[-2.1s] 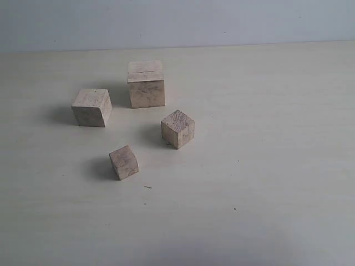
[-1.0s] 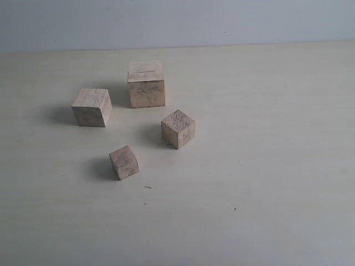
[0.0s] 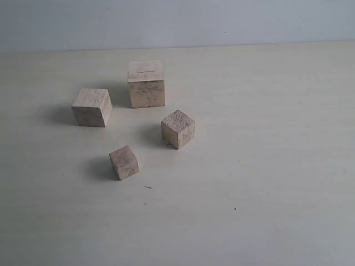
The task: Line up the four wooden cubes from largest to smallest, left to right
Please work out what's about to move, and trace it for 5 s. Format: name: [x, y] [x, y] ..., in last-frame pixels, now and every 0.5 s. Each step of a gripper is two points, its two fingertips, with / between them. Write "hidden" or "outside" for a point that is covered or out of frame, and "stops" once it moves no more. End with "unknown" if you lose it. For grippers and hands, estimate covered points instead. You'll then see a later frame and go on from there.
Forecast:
largest wooden cube: [146, 84] [146, 84] [146, 84] [146, 84] [146, 84] [146, 84] [145, 83] [119, 78] [42, 81] [43, 118] [83, 114]
second-largest wooden cube: [92, 108] [92, 108] [92, 108] [92, 108] [92, 108] [92, 108] [92, 108] [92, 108] [92, 108] [96, 106] [116, 101]
robot's right gripper: outside [232, 52]/[232, 52] [172, 59]/[174, 59] [111, 59]/[153, 56] [119, 60]/[166, 54] [120, 70]/[164, 67] [128, 77]/[164, 73] [100, 52]/[140, 49] outside/[47, 59] [3, 108]/[48, 94] [60, 103]/[103, 95]

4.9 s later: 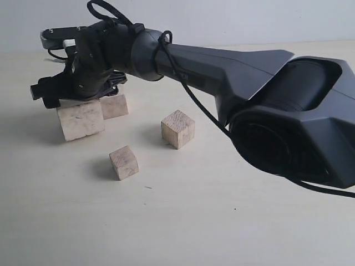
largest wooden cube: [80, 115] [98, 111] [102, 108] [100, 108] [105, 103] [101, 106] [107, 108] [104, 111] [100, 111] stops
second-largest wooden cube: [112, 101] [132, 100] [143, 101] [146, 112] stops
robot's right gripper: [52, 103]/[95, 96] [85, 101]/[126, 95] [82, 95]/[124, 96] [80, 93]/[123, 94] [84, 89]/[125, 89] [80, 92]/[122, 93] [86, 87]/[128, 86] [77, 88]/[124, 90] [73, 99]/[121, 105] [71, 102]/[120, 106] [71, 100]/[120, 102]

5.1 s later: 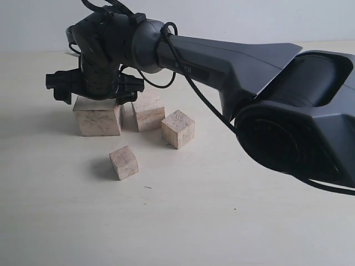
second-largest wooden cube: [148, 111] [148, 111] [148, 111] [148, 111] [148, 111] [148, 111] [149, 111] [154, 114] [150, 107] [142, 95] [140, 102]
robot's right gripper: [71, 100]/[119, 102] [73, 74]/[124, 73] [85, 70]/[137, 54] [140, 32]/[189, 26] [138, 97]/[180, 89] [130, 98]/[169, 89] [130, 115]/[168, 107] [138, 121]/[167, 113] [145, 110]/[163, 91] [149, 106]/[148, 82] [148, 110]/[148, 89]

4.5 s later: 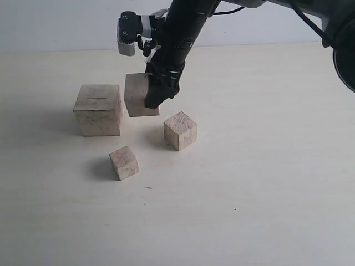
second-largest wooden cube: [142, 95] [140, 102] [138, 109] [136, 114] stops
robot's right gripper: [149, 106]/[148, 82] [148, 110]/[148, 89] [143, 120]/[143, 99] [141, 126]/[142, 106] [140, 122]/[141, 102] [137, 121]/[140, 98] [131, 104]/[138, 81] [160, 56]/[161, 55] [184, 103]/[184, 103] [161, 135]/[196, 115] [175, 138]/[198, 123]

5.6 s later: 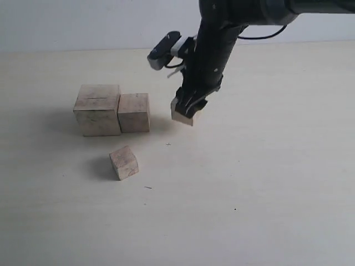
second-smallest wooden cube: [186, 109] [177, 109] [169, 110] [164, 113] [161, 113] stops
robot's right gripper: [187, 117]/[199, 99] [191, 113]/[193, 94] [174, 118]/[175, 99] [168, 122]/[169, 103] [167, 122]/[168, 103] [168, 127]/[169, 102] [186, 110]/[194, 85] [182, 116]/[190, 92] [177, 117]/[186, 93] [181, 110]/[191, 86] [176, 107]/[177, 107]

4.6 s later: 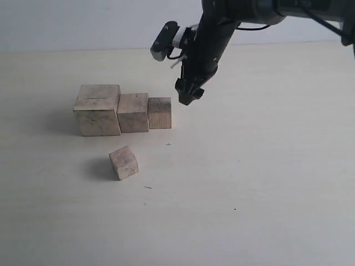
smallest wooden cube: [124, 162] [124, 162] [124, 162] [131, 166] [179, 121] [202, 98] [192, 111] [187, 114] [185, 112] stops
robot's right gripper: [184, 102]/[196, 79] [164, 119]/[164, 119] [92, 155]/[132, 137] [115, 178]/[142, 165] [158, 140]/[178, 127] [227, 83]/[237, 70] [202, 119]/[203, 104] [194, 123]/[195, 109] [192, 122]/[194, 108] [191, 125]/[195, 103] [208, 108]/[217, 84]

